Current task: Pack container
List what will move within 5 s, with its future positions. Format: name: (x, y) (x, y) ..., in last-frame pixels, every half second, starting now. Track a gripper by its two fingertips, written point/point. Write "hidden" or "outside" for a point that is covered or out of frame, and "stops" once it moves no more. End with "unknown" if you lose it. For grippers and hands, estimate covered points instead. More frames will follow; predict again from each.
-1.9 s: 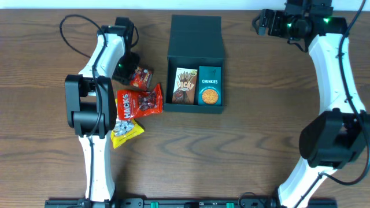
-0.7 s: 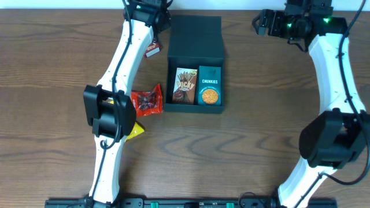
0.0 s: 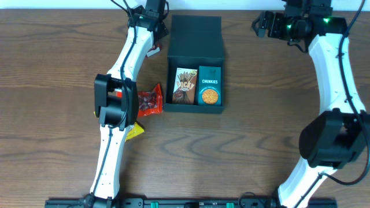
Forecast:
red Hello Panda box: (148, 42) (148, 42) (148, 42) (146, 43) (144, 46) (146, 40) (166, 51) (185, 77) (192, 82) (200, 86) (204, 86)
robot's left gripper: (135, 41)/(156, 30) (134, 40)/(154, 29) (134, 46)/(154, 35) (133, 51)/(153, 41) (136, 51)/(149, 44) (135, 43)/(148, 37) (157, 57)/(173, 55) (177, 80)/(192, 81) (184, 85)/(199, 86) (194, 84)/(211, 86) (196, 88)/(218, 92)
robot's right gripper: (253, 24)/(278, 29) (253, 24)/(278, 29) (253, 24)/(278, 29) (253, 24)/(278, 29) (253, 24)/(278, 29) (253, 24)/(278, 28) (271, 19)/(295, 27) (276, 22)/(299, 30) (276, 22)/(299, 31) (276, 22)/(299, 30) (275, 25)/(298, 33)

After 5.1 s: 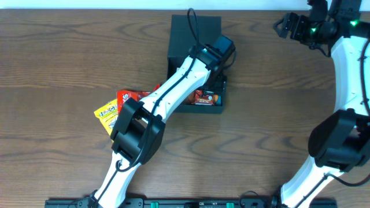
red Hacks candy bag: (139, 103) (139, 103) (139, 103) (139, 103) (139, 103) (139, 103) (139, 103) (139, 103) (139, 103) (140, 102) (142, 93)
robot's left gripper: (195, 87)/(218, 91) (189, 64)/(194, 64) (179, 78)/(180, 78) (190, 86)/(191, 86) (200, 87)/(201, 87) (190, 87)/(191, 87) (140, 80)/(141, 79) (142, 104)/(149, 96) (144, 109)/(150, 92) (142, 110)/(144, 92) (144, 102)/(144, 99)

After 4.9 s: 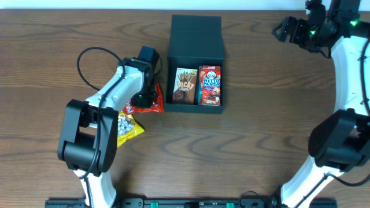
red Hacks candy bag: (142, 100) (145, 66) (178, 59) (189, 70) (185, 82) stops
yellow Hacks candy bag: (119, 122) (119, 122) (119, 122) (119, 122) (119, 122) (119, 122) (119, 122) (119, 122) (119, 122) (120, 120) (122, 114)
robot's left gripper: (145, 103)/(145, 99) (143, 73)/(146, 70) (176, 60)/(181, 61) (187, 74)/(191, 76) (179, 73)/(201, 78) (157, 79)/(174, 78) (126, 89)/(142, 85) (110, 118)/(126, 112) (116, 132)/(130, 125) (119, 126)/(128, 122) (123, 123)/(124, 122)

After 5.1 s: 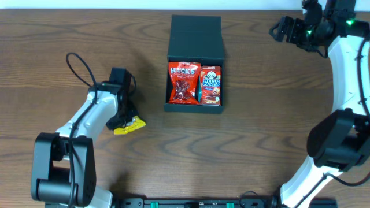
yellow Hacks candy bag: (123, 113) (130, 102) (132, 98) (132, 98) (132, 97) (134, 94) (138, 88) (138, 87) (137, 86) (136, 81) (138, 56)
robot's left gripper: (124, 120)/(124, 119) (137, 73)/(137, 73) (123, 91)/(140, 84) (127, 103)/(139, 98) (134, 103)/(135, 103) (132, 91)/(133, 91) (118, 67)/(138, 59) (125, 89)/(148, 81) (130, 94)/(148, 87) (138, 87)/(139, 87) (141, 59)/(141, 59)

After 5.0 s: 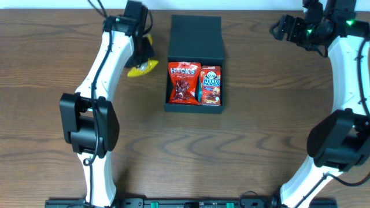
yellow Hacks candy bag: (138, 56) (172, 62) (185, 80) (186, 83) stops
robot's left gripper: (141, 59)/(141, 59) (172, 68)/(173, 68) (183, 85)/(184, 85) (171, 88)/(197, 88) (123, 43)/(154, 35) (60, 52)/(85, 31) (60, 55)/(85, 34) stops
robot's right gripper: (271, 29)/(294, 37) (273, 27)/(296, 36) (274, 27)/(296, 36) (273, 29)/(296, 38) (269, 31)/(269, 31) (180, 52)/(180, 52) (175, 79)/(175, 79) (174, 90)/(174, 90) (174, 89)/(174, 89) (176, 83)/(176, 83) (178, 86)/(178, 86)

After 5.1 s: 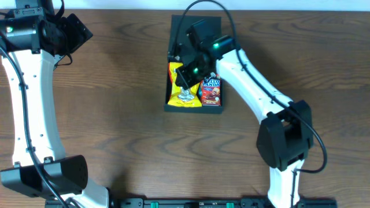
robot's left gripper: (57, 55)/(83, 34) (57, 55)/(83, 35) (57, 57)/(83, 36) (57, 57)/(83, 36) (56, 57)/(83, 37) (57, 58)/(83, 37) (57, 58)/(83, 37) (56, 58)/(82, 37) (55, 58)/(82, 37) (55, 58)/(82, 38) (67, 47)/(95, 30)
robot's right gripper: (176, 84)/(176, 84) (178, 80)/(178, 80) (176, 87)/(176, 87) (178, 84)/(178, 84) (181, 102)/(181, 102) (178, 101)/(178, 101) (179, 103)/(179, 103) (176, 86)/(176, 86) (191, 71)/(191, 71) (193, 74)/(193, 74) (208, 43)/(208, 43)

